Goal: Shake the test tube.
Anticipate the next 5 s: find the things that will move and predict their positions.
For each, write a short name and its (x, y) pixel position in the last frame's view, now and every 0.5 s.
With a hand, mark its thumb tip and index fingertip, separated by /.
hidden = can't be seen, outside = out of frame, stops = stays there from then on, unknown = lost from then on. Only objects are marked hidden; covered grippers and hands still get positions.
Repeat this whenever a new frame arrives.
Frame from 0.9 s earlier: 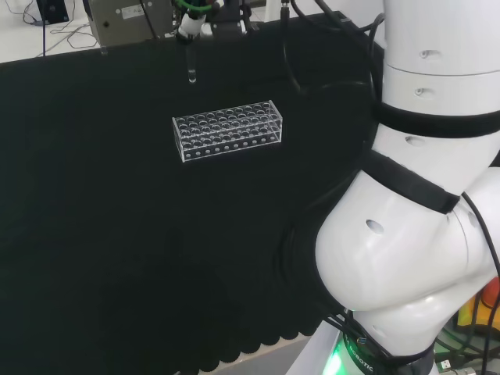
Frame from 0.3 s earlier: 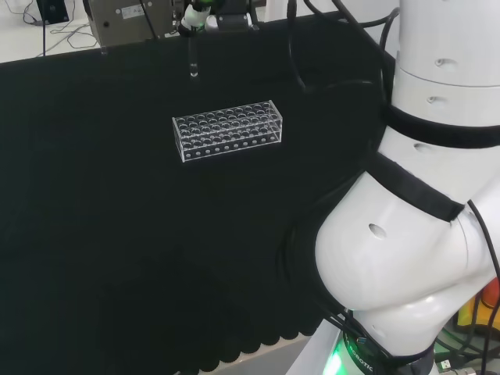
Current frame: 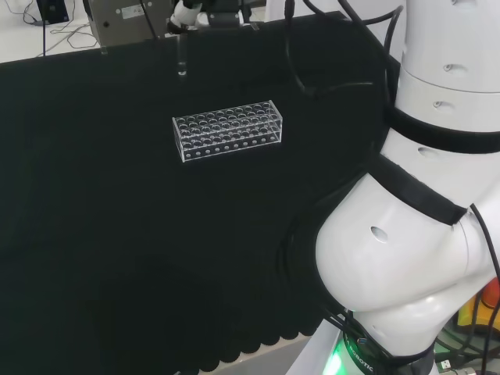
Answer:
clear glass test tube: (182, 50) (145, 57) (177, 53) (204, 48) (231, 42) (224, 44) (183, 53) (206, 52) (228, 50) (265, 46) (261, 49)
five-fingered robot hand: (175, 29)/(184, 25) (137, 35)/(148, 31) (170, 31)/(180, 27) (195, 26)/(206, 22) (221, 21)/(232, 17) (215, 22)/(226, 18) (175, 30)/(186, 26) (197, 30)/(207, 26) (219, 29)/(229, 25) (253, 26)/(263, 22) (250, 28)/(260, 24)

